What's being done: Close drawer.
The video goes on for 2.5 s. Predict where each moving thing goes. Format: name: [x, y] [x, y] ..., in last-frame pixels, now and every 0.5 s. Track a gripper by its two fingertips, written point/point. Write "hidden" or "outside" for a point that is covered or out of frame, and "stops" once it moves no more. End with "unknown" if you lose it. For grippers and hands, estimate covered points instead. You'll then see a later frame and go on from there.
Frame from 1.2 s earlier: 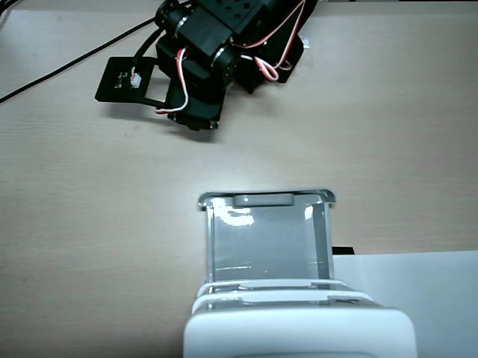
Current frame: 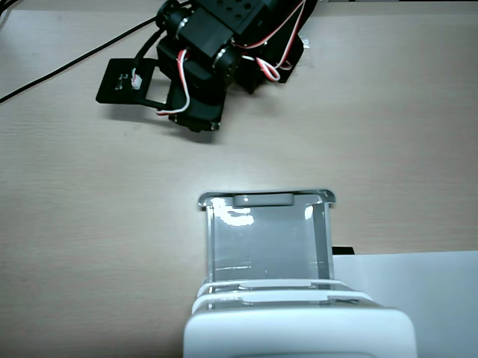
translucent gray plastic drawer: [269, 245] [269, 245] [269, 249] [271, 283] [273, 322] [273, 330]
gripper: [200, 121]/[200, 121] [214, 135]/[214, 135] [231, 162]/[231, 162] [250, 222]/[250, 222] [259, 269]/[259, 269] [248, 225]/[248, 225]

